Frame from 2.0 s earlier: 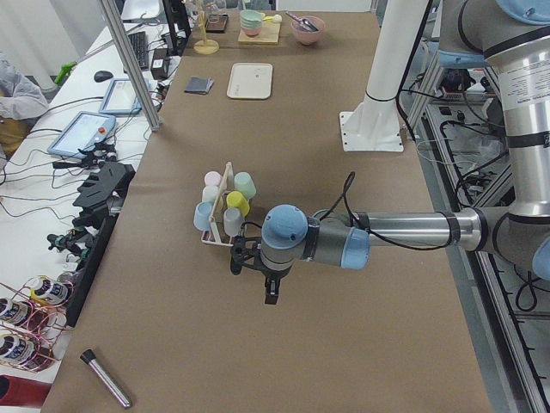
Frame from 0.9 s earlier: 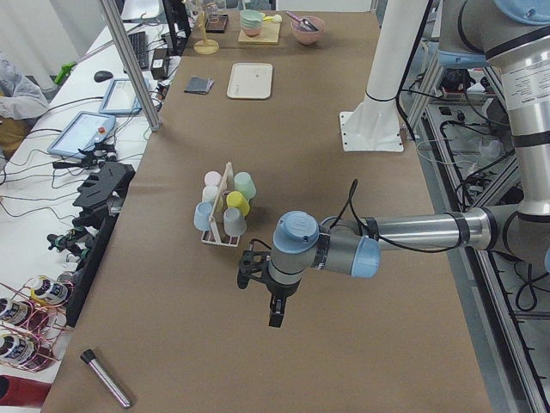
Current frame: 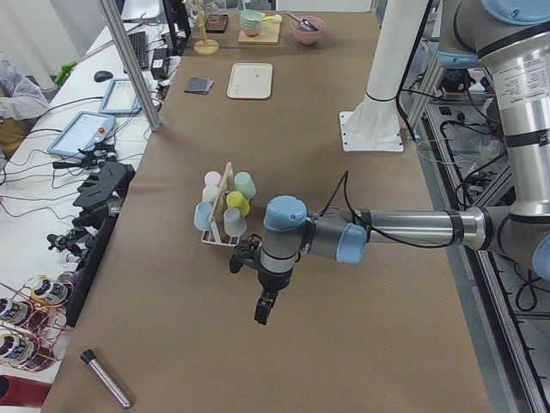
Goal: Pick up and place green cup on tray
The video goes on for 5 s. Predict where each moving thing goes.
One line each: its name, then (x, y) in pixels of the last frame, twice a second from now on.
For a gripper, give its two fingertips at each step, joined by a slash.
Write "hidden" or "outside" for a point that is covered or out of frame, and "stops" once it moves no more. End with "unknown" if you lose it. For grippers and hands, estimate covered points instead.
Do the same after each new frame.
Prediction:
robot's left gripper: (261, 321)/(273, 295) (239, 283)/(261, 269) (217, 245)/(246, 243) (214, 197)/(242, 205) (226, 176)/(251, 190) (237, 176)/(259, 191) (237, 165)/(256, 181) (241, 157)/(255, 171) (245, 157)/(258, 171) (245, 163)/(258, 177) (245, 169)/(258, 183)
robot's right gripper: (271, 3)/outside (271, 3)/outside (271, 3)/outside (266, 8)/(268, 1) (268, 30)/(269, 23) (261, 47)/(261, 39) (256, 58)/(257, 50) (257, 65)/(257, 56) (257, 66)/(257, 60) stops

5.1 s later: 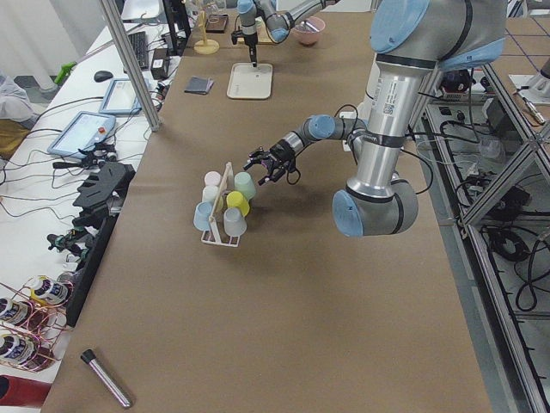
cream rectangular tray: (250, 81) (248, 81) (246, 80) (243, 82) (238, 87) (238, 96) (244, 113) (250, 128) (257, 129) (262, 131) (263, 132)
robot's left gripper: (245, 170)/(258, 184) (243, 171)/(256, 184) (240, 171)/(251, 184) (238, 174)/(250, 187) (234, 175)/(247, 188) (233, 177)/(245, 190) (232, 177)/(244, 191) (231, 175)/(243, 189) (231, 175)/(242, 188) (231, 177)/(239, 187) (232, 172)/(241, 182)
robot's right gripper: (255, 67)/(256, 63) (255, 66)/(255, 65) (252, 63)/(253, 63) (245, 59)/(245, 58) (241, 60)/(241, 59) (242, 80)/(242, 79) (249, 100)/(250, 99) (257, 109)/(258, 109) (261, 109)/(262, 109) stops

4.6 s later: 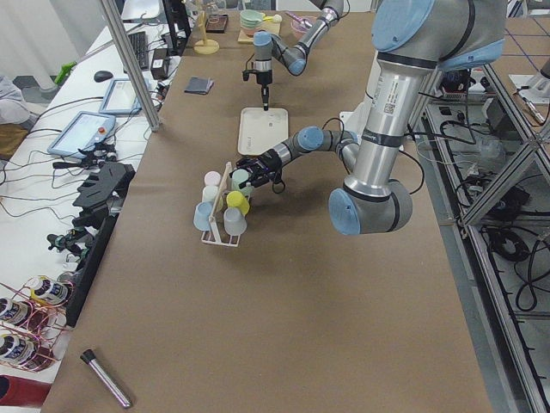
pale green cup: (242, 182) (246, 174) (253, 165) (263, 153) (268, 143) (267, 129) (265, 115) (263, 112) (261, 116) (259, 120) (256, 121)
robot's left gripper: (230, 177)/(239, 187) (233, 170)/(243, 180) (240, 160)/(252, 170) (253, 154)/(268, 165) (265, 154)/(277, 159) (265, 140)/(272, 136) (261, 125)/(268, 118) (262, 127)/(267, 119) (260, 132)/(264, 124) (257, 132)/(260, 125) (254, 133)/(257, 125)
robot's right gripper: (265, 112)/(265, 111) (262, 108)/(262, 105) (250, 85)/(253, 80) (256, 64)/(260, 59) (262, 49)/(264, 43) (267, 40)/(268, 33) (273, 22)/(271, 14) (279, 6)/outside (280, 2)/outside (280, 0)/outside (276, 0)/outside

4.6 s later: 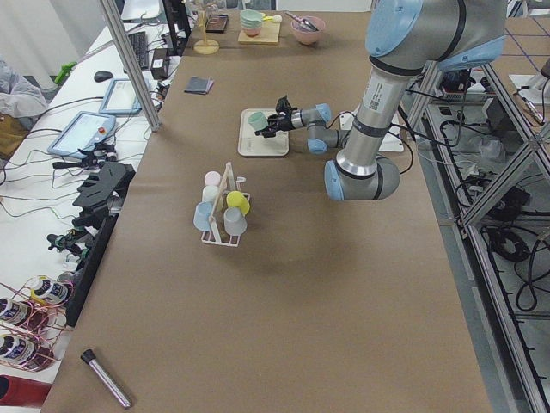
robot's left gripper: (256, 133)/(259, 126) (253, 132)/(256, 124) (252, 133)/(255, 125) (250, 132)/(252, 123) (250, 134)/(252, 127) (251, 133)/(253, 126) (255, 135)/(256, 127) (258, 135)/(259, 127) (260, 135)/(262, 126) (262, 134)/(265, 122) (262, 123)/(266, 111)

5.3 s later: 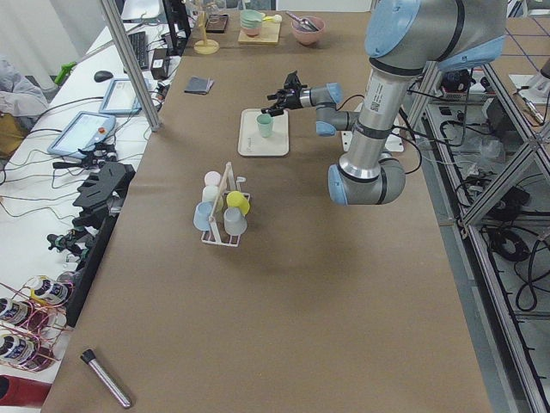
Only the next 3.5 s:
robot's left gripper: (262, 112)/(268, 99) (259, 97)/(269, 85) (243, 122)/(254, 108) (224, 158)/(237, 143) (230, 220)/(239, 197) (239, 266)/(249, 238) (251, 287)/(262, 256) (258, 313)/(266, 280)

